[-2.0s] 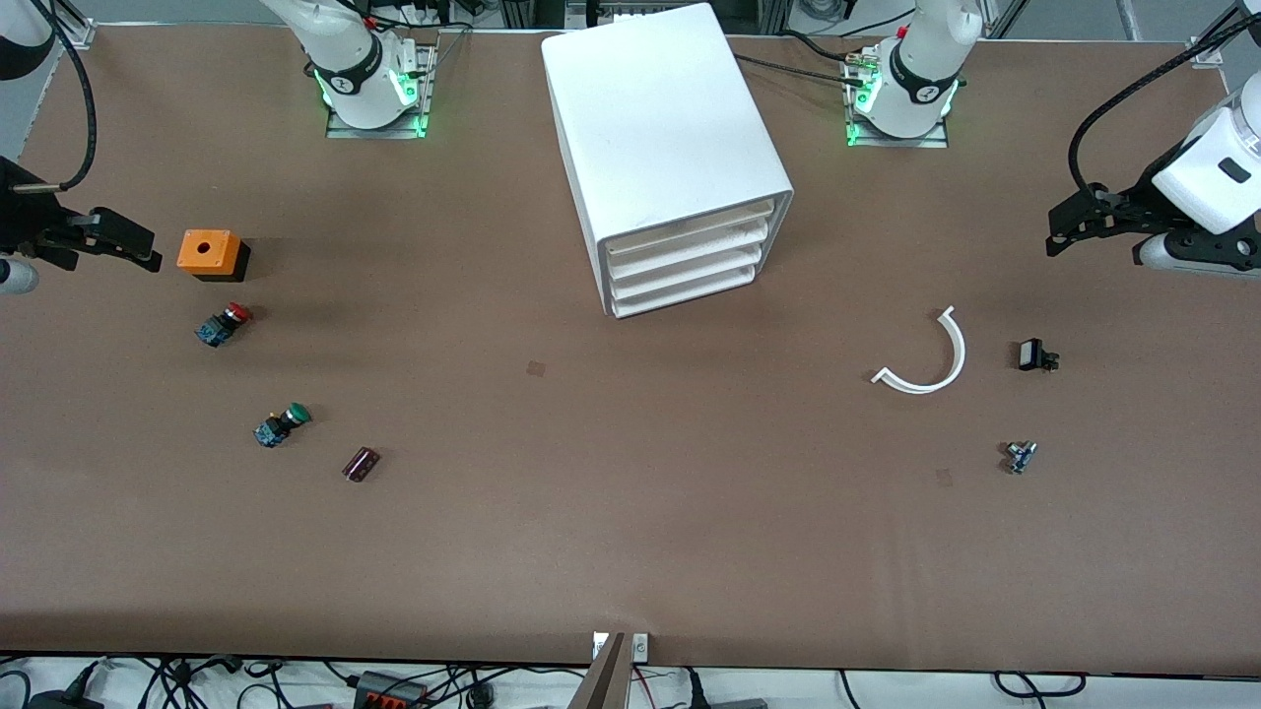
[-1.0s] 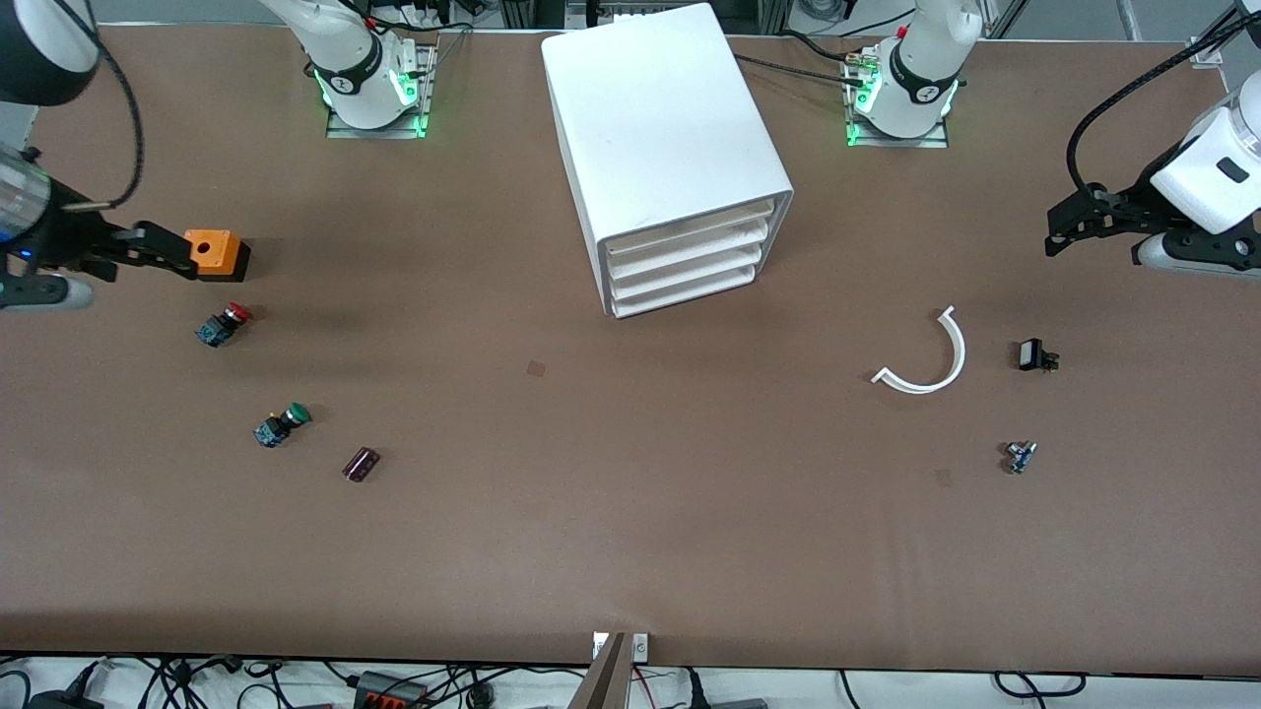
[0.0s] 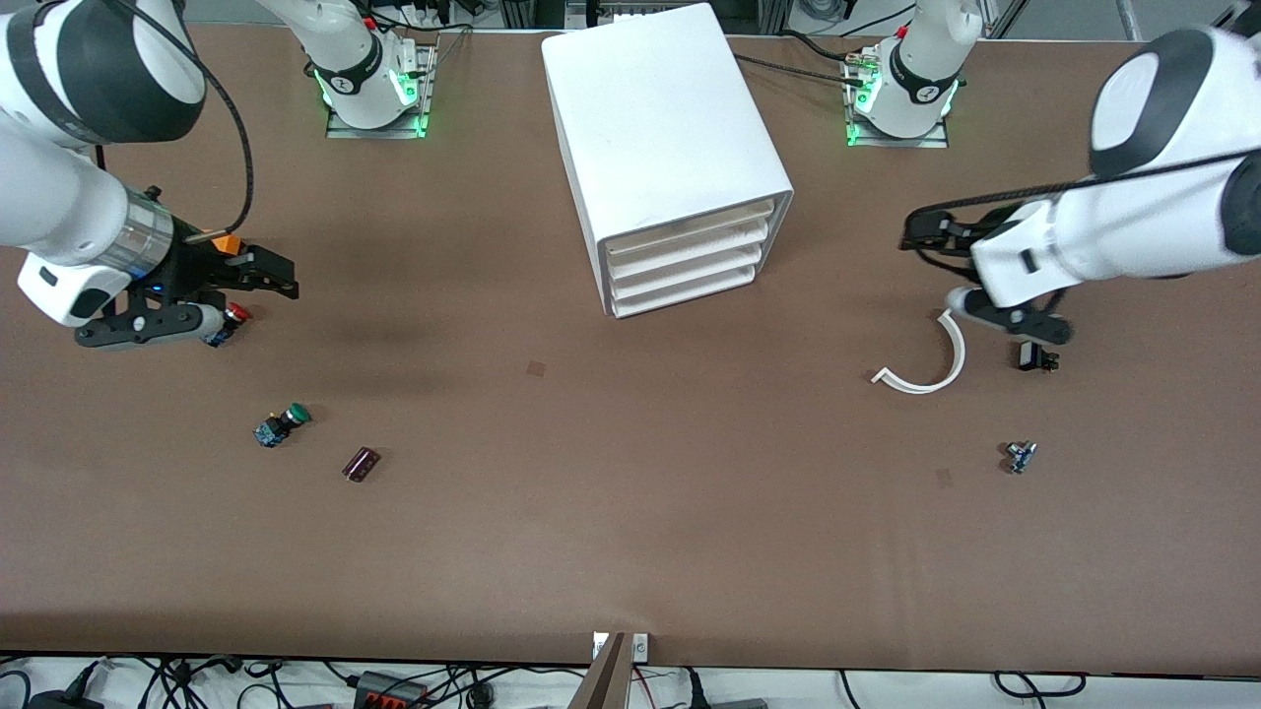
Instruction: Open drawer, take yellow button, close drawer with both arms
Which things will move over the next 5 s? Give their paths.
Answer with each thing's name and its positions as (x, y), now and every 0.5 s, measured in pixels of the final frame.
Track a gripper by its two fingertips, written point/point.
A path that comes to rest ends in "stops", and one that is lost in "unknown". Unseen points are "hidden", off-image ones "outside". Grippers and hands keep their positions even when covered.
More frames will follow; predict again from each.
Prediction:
white top drawer: (690, 225) (690, 225) (690, 225) (690, 225) (690, 225) (692, 230) (702, 248) (713, 270) stops
yellow push button: hidden hidden hidden hidden hidden (678, 213) (692, 238) (706, 275) (709, 290) stops
robot's left gripper: (905, 243)/(966, 265) (792, 246)/(818, 281) (753, 254)/(748, 286) (726, 223)/(719, 242) (716, 209)/(710, 224) (709, 216)/(708, 219) (730, 254)/(730, 258) (747, 293)/(746, 297) (757, 314)/(758, 331) (804, 337)/(819, 363) (837, 325)/(876, 340)
robot's right gripper: (225, 303)/(292, 292) (237, 307)/(304, 296) (249, 310)/(315, 297) (247, 311)/(313, 299) (245, 312)/(311, 299) (242, 314)/(309, 301) (260, 319)/(327, 303) (343, 341)/(407, 318) (425, 347)/(492, 323) (534, 316)/(599, 288) (628, 309)/(692, 286)

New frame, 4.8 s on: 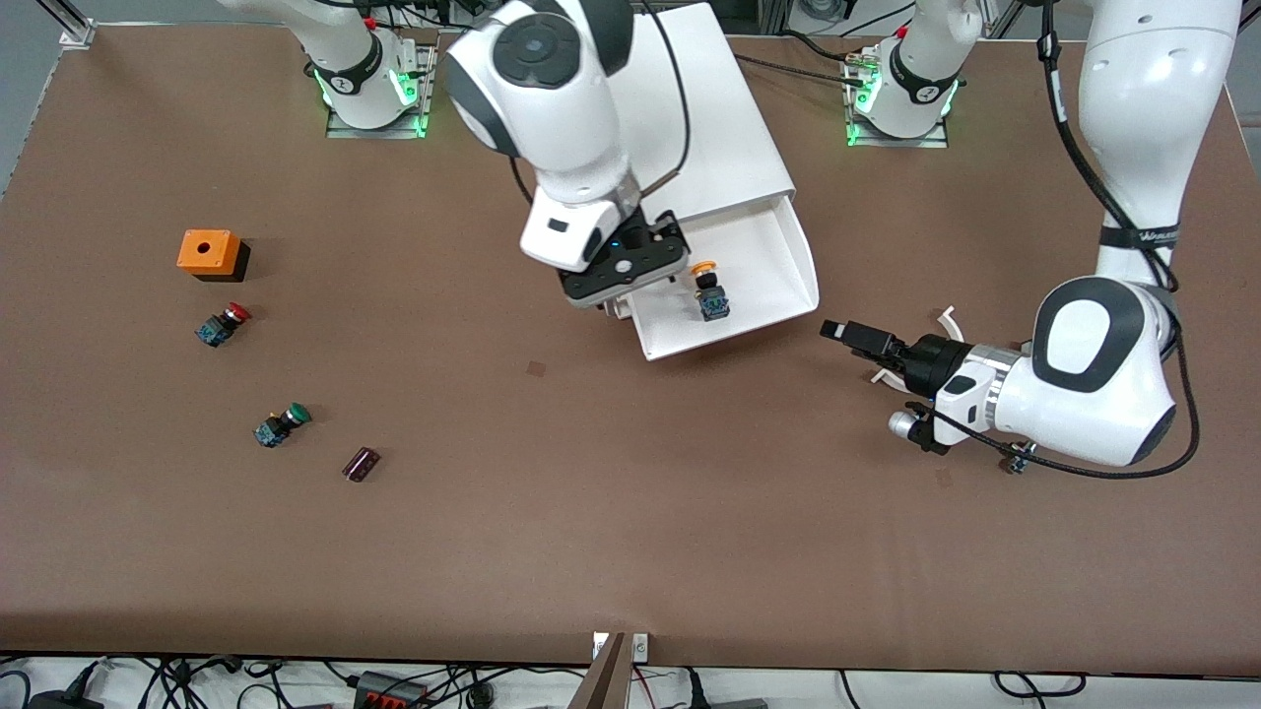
white top drawer: (715, 278) (715, 278) (715, 278) (715, 278) (715, 278) (715, 278) (715, 278) (715, 278) (712, 275) (705, 262) (697, 246)
yellow push button: (709, 291) (709, 291) (709, 291) (709, 291) (707, 297) (657, 322) (562, 356) (470, 384) (429, 388) (414, 387) (405, 386)
robot's left gripper: (823, 328)/(852, 346) (880, 326)/(940, 337) (915, 351)/(985, 361) (914, 354)/(983, 365) (915, 355)/(984, 365) (885, 356)/(954, 356) (807, 374)/(870, 360) (748, 374)/(807, 362) (721, 355)/(778, 341) (694, 324)/(750, 311) (681, 298)/(738, 287)
robot's right gripper: (603, 304)/(668, 280) (664, 304)/(725, 283) (681, 305)/(736, 285) (688, 311)/(730, 296) (697, 312)/(722, 303) (659, 322)/(688, 316) (538, 374)/(568, 373) (448, 398)/(475, 396) (402, 404)/(427, 399) (402, 399)/(424, 393) (388, 400)/(409, 393)

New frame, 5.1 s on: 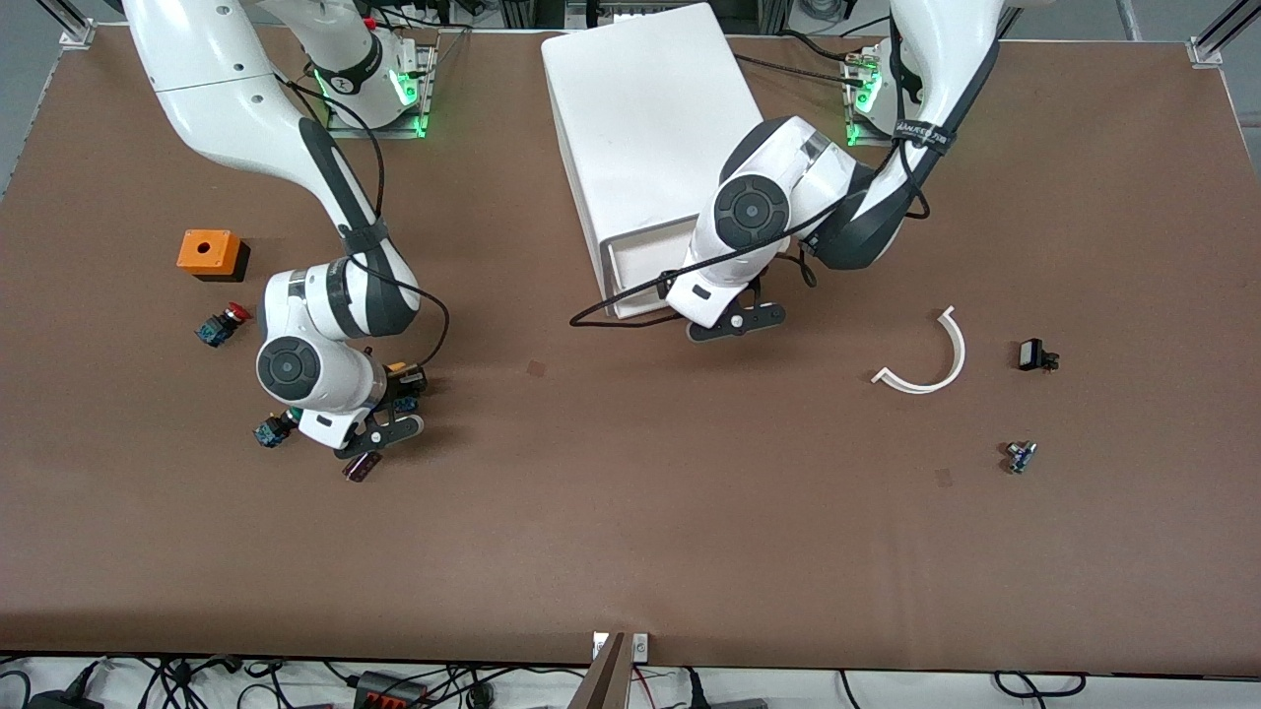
robot's left gripper: (676, 291)/(732, 278) (668, 264)/(723, 253) (665, 253)/(720, 240) (683, 274)/(741, 265) (799, 317)/(871, 315) (945, 311)/(1026, 324) (1044, 294)/(1126, 306) (1059, 285)/(1139, 294) (1062, 272)/(1142, 280) (1066, 254)/(1147, 262) (1076, 250)/(1159, 258)
robot's right gripper: (389, 399)/(411, 392) (370, 412)/(413, 397) (304, 404)/(367, 385) (214, 361)/(287, 345) (161, 350)/(239, 339) (96, 349)/(177, 344) (12, 320)/(95, 322) (20, 292)/(103, 298) (38, 273)/(119, 279) (46, 248)/(128, 253) (45, 251)/(128, 255)

